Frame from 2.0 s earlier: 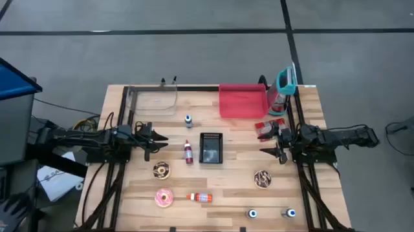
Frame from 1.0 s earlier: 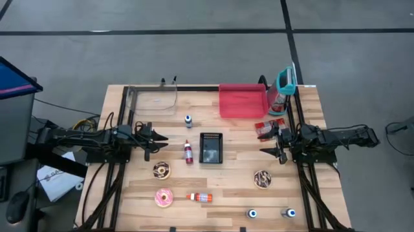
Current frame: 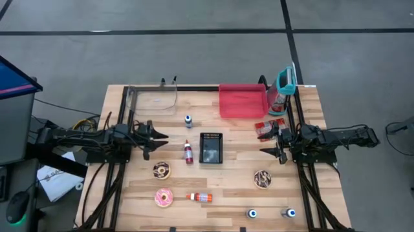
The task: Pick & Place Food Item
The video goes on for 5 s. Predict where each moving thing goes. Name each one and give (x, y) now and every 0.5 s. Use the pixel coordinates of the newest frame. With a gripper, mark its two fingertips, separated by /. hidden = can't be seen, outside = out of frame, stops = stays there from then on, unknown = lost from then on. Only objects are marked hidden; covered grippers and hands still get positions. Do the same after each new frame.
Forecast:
chocolate donut with yellow drizzle: (162, 170) (162, 170) (162, 170) (162, 170) (162, 170) (162, 170) (162, 170) (162, 170) (162, 170) (164, 169) (185, 151)
robot's left gripper: (169, 137)/(169, 142) (163, 121)/(162, 123) (149, 107)/(146, 109) (175, 136)/(174, 137) (160, 139)/(161, 145) (150, 169)/(149, 174) (160, 166)/(160, 174) (162, 159)/(163, 170) (160, 160)/(161, 169) (163, 164)/(164, 168) (184, 146)/(184, 149)
robot's right gripper: (260, 149)/(258, 138) (260, 149)/(258, 138) (265, 142)/(260, 135) (311, 124)/(298, 116) (317, 125)/(303, 117) (303, 130)/(288, 124) (297, 127)/(283, 123) stops

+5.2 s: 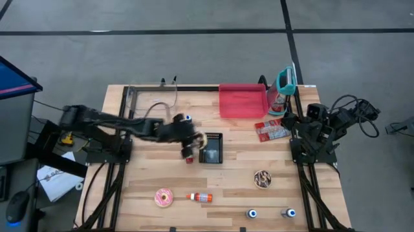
chocolate donut with yellow drizzle: (199, 140) (210, 141) stops
pink frosted donut: (164, 197) (164, 197) (164, 197) (164, 197) (164, 197) (164, 197) (164, 197) (164, 197) (164, 197) (165, 195) (178, 176)
robot's left gripper: (198, 133)/(199, 136) (209, 134)/(210, 136) (211, 133)/(212, 137) (210, 133)/(212, 138) (208, 131)/(210, 138) (206, 128)/(208, 135) (176, 165)/(176, 172) (162, 190)/(160, 200) (167, 187)/(165, 199) (167, 186)/(165, 195) (177, 172)/(176, 177)

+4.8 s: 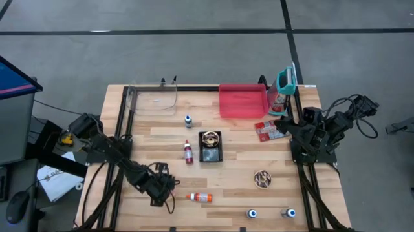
pink frosted donut: (166, 191) (196, 153) (208, 146) (208, 149) (208, 151) (209, 151) (210, 154) stops
robot's left gripper: (169, 183)/(169, 189) (198, 145)/(198, 150) (211, 136)/(211, 142) (210, 135)/(210, 142) (210, 137)/(209, 144) (209, 136)/(208, 144) (208, 132)/(208, 140) (201, 144)/(201, 152) (196, 146)/(196, 156) (189, 145)/(190, 155) (190, 153)/(190, 163)
robot's right gripper: (288, 128)/(276, 123) (289, 127)/(276, 123) (297, 125)/(283, 118) (298, 127)/(284, 120) (297, 131)/(283, 124) (297, 131)/(283, 124) (296, 132)/(282, 125) (285, 136)/(274, 130) (261, 172)/(263, 168) (264, 179)/(270, 172) (250, 178)/(257, 172)

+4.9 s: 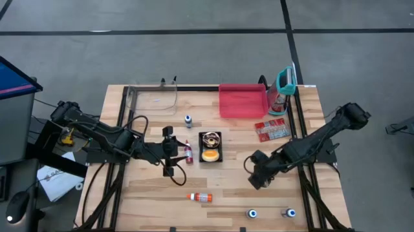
pink frosted donut: (210, 155) (210, 155) (210, 155) (210, 155) (210, 155) (210, 148) (210, 143) (210, 139) (210, 140) stops
robot's left gripper: (188, 147)/(188, 157) (210, 164)/(209, 169) (214, 164)/(214, 164) (212, 163)/(212, 163) (212, 162)/(212, 162) (213, 153)/(213, 153) (211, 145)/(211, 145) (210, 135)/(210, 135) (214, 125)/(214, 126) (210, 153)/(210, 153) (211, 144)/(211, 144)
robot's right gripper: (252, 181)/(258, 174) (250, 168)/(258, 163) (251, 168)/(258, 163) (251, 168)/(258, 163) (252, 170)/(259, 164) (252, 170)/(259, 166) (251, 170)/(258, 165) (249, 169)/(256, 165) stops

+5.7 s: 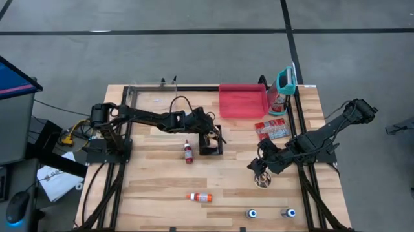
pink frosted donut: (210, 140) (209, 148) (209, 148) (209, 148) (209, 148) (208, 138) stops
robot's left gripper: (214, 128)/(214, 128) (211, 148)/(210, 151) (211, 146)/(210, 151) (210, 147)/(210, 152) (209, 147)/(209, 149) (209, 139)/(209, 139) (210, 142)/(210, 142) (211, 140)/(211, 140) (208, 125)/(210, 128) (198, 142)/(197, 147) (195, 148)/(195, 155)
robot's right gripper: (248, 167)/(255, 163) (247, 167)/(255, 163) (248, 167)/(255, 163) (248, 168)/(255, 164) (249, 169)/(255, 164) (248, 169)/(255, 165) (248, 168)/(255, 164) (248, 168)/(255, 164) (248, 168)/(255, 164) (269, 178)/(277, 172) (266, 181)/(275, 175)

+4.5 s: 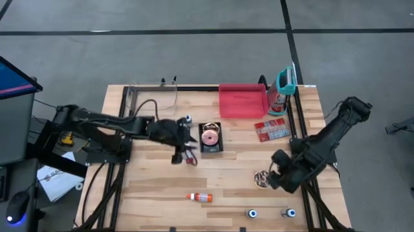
chocolate donut with white drizzle: (262, 179) (262, 179) (262, 179) (259, 177) (252, 167) (231, 137) (218, 141) (211, 144) stops
robot's left gripper: (198, 142)/(197, 147) (195, 148)/(195, 155) (194, 151)/(193, 158) (194, 151)/(193, 158) (182, 146)/(182, 152) (167, 156)/(168, 161) (165, 160)/(167, 166) stops
robot's right gripper: (269, 178)/(277, 172) (266, 181)/(275, 175) (263, 181)/(272, 175) (260, 175)/(267, 171) (255, 166)/(257, 165) (230, 137)/(232, 135) (214, 135)/(215, 133) (214, 138)/(216, 135) (212, 140)/(215, 133) (215, 140)/(220, 133) (215, 145)/(220, 139)

